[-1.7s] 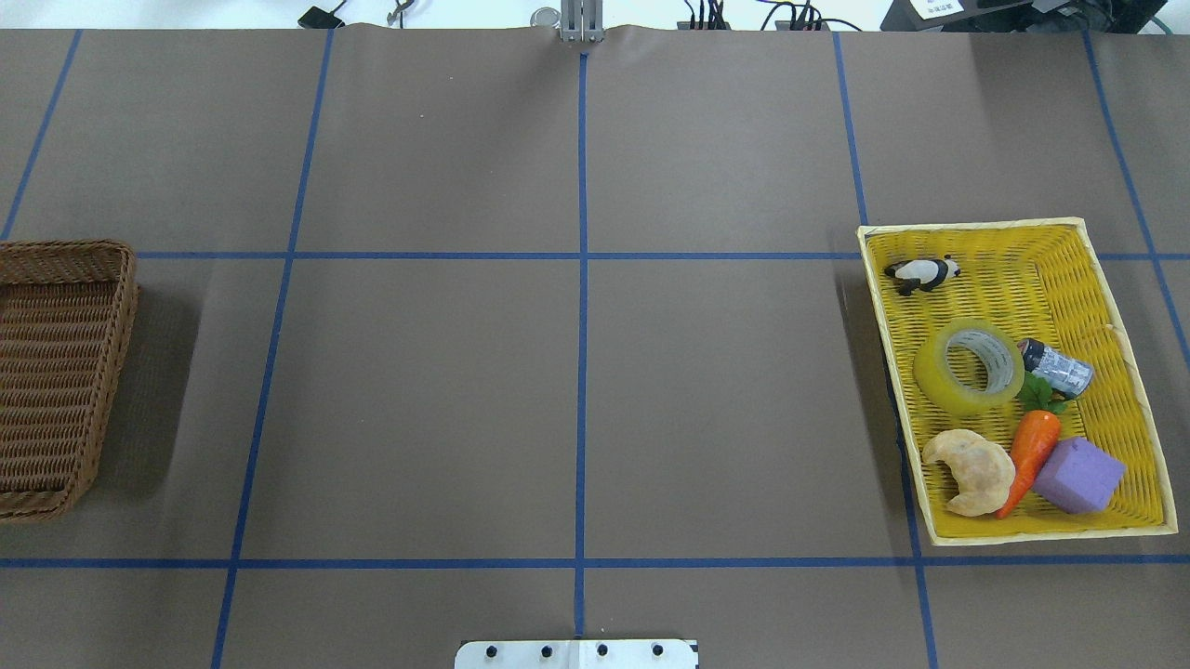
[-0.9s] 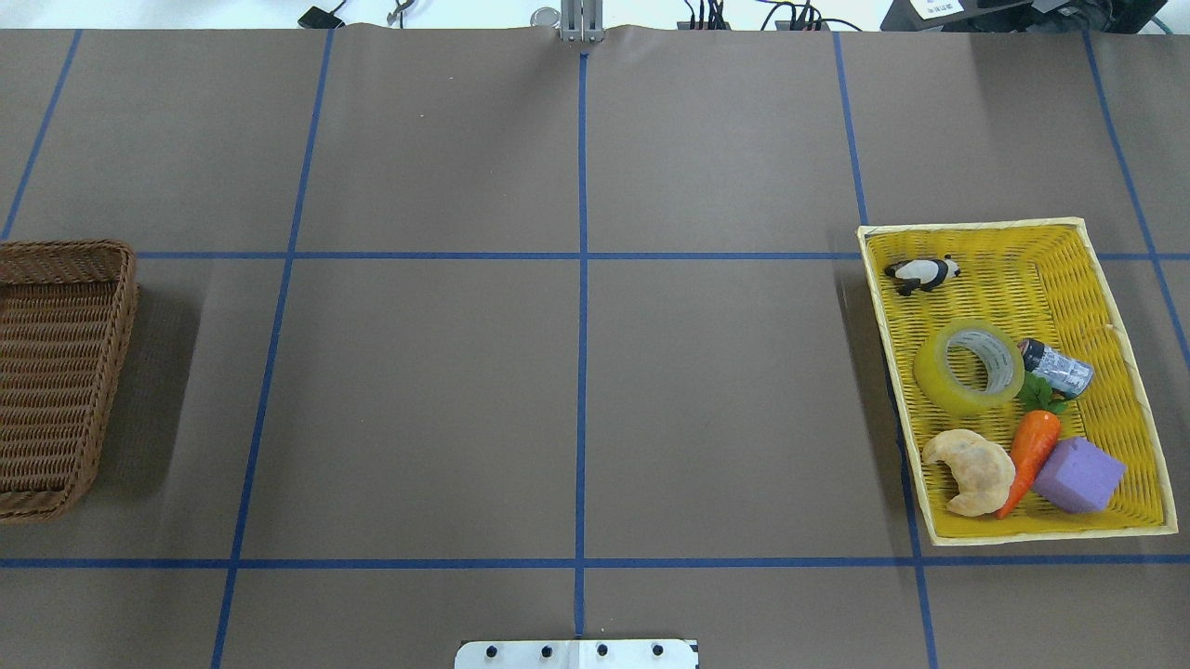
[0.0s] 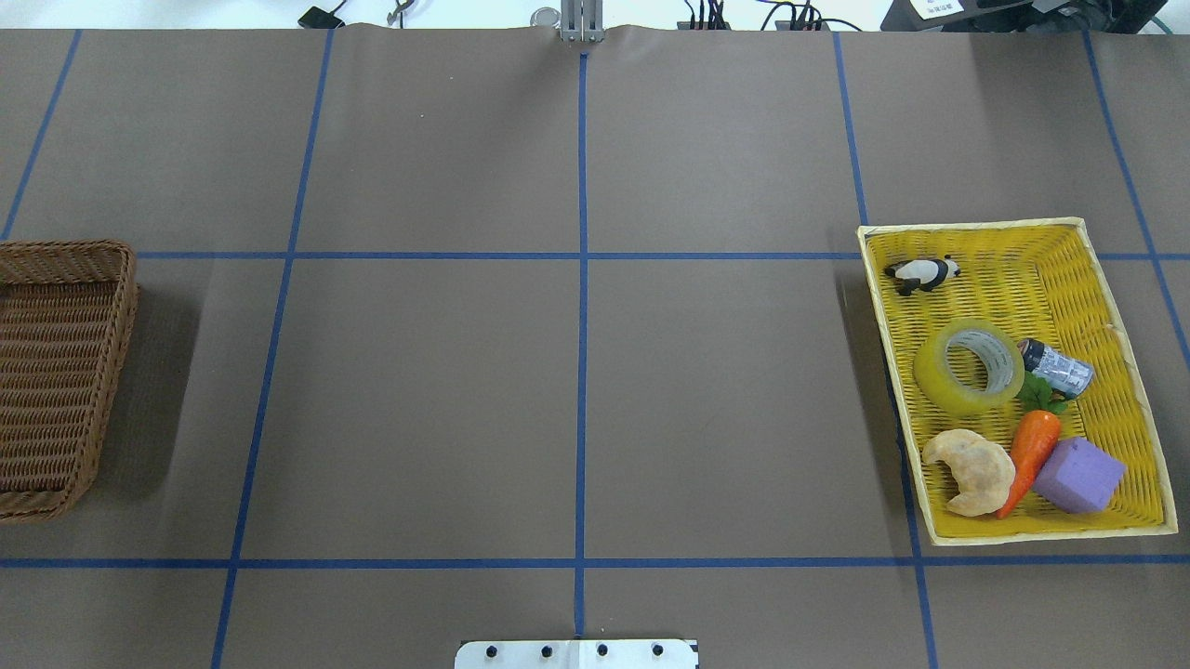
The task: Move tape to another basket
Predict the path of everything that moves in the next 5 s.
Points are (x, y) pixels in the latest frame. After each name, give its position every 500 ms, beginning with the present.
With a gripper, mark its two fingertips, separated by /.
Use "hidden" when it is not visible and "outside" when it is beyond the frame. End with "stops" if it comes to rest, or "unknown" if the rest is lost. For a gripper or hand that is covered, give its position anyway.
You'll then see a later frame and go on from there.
yellow tape roll: (969, 366) (969, 366) (969, 366) (969, 366) (969, 366) (966, 369) (973, 359) (966, 311) (910, 219) (746, 230) (570, 253)
robot's right gripper: outside outside (1067, 219)/(1110, 189) (967, 292)/(1011, 257) (963, 339)/(1002, 304) (967, 361)/(995, 334) (973, 356)/(983, 346) (994, 306)/(1004, 297) (930, 211)/(942, 202) (753, 202)/(767, 197) (579, 245)/(596, 241)

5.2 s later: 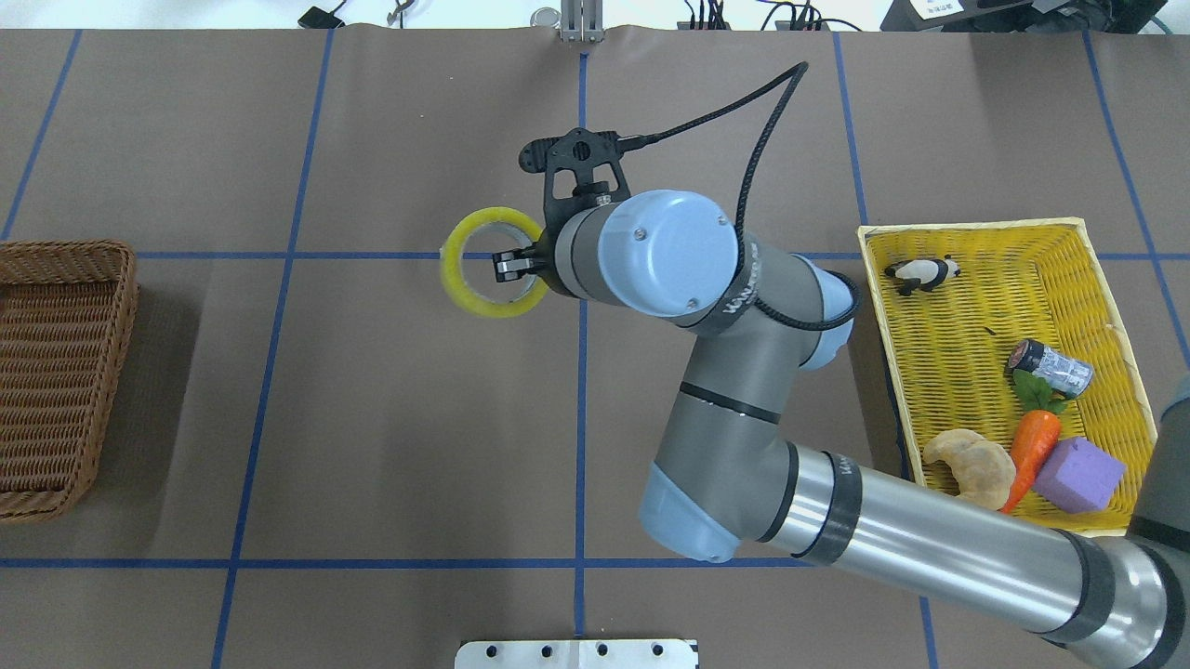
yellow tape roll: (496, 262) (411, 291) (357, 315) (333, 322) (316, 324) (303, 327) (297, 331) (297, 332) (294, 329) (291, 326) (240, 298)
robot's left gripper: outside outside/(30, 160) (128, 184)/(155, 194) (213, 218)/(233, 236) (248, 249)/(263, 270) (262, 272)/(275, 292) (274, 281)/(282, 295) (275, 283)/(282, 295) (274, 282)/(282, 294) (262, 279)/(271, 289) (207, 250)/(217, 254)
robot's right gripper: (522, 259)/(540, 256) (440, 286)/(459, 283) (392, 307)/(412, 303) (367, 314)/(388, 310) (350, 318)/(371, 314) (336, 316)/(358, 312) (335, 321)/(357, 316) (321, 323)/(391, 309) (344, 338)/(435, 319) (424, 283)/(509, 269) (644, 150)/(719, 148)

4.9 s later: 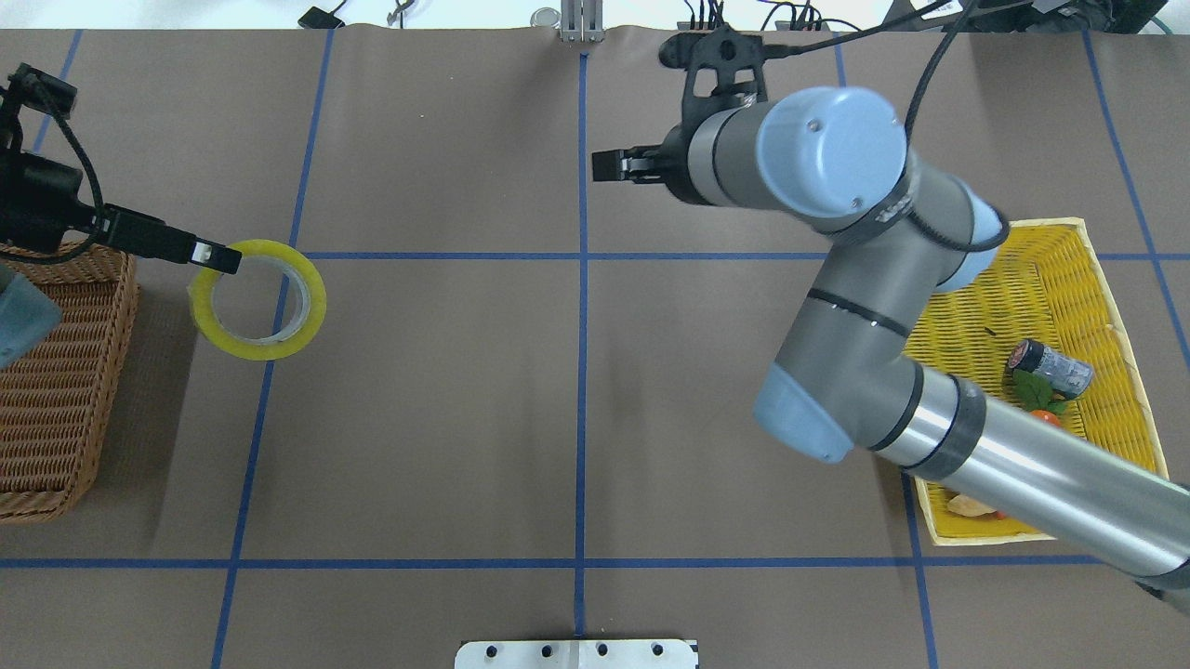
yellow tape roll: (258, 299) (141, 294) (83, 312) (36, 334) (3, 351) (69, 327) (84, 322) stops
robot's left gripper: (221, 256)/(231, 261) (102, 253)/(113, 253) outside outside outside outside outside outside outside outside outside
robot's right gripper: (607, 168)/(683, 165) (806, 110)/(878, 104) (945, 103)/(1015, 88) (1103, 100)/(1170, 77) outside outside outside outside outside outside outside

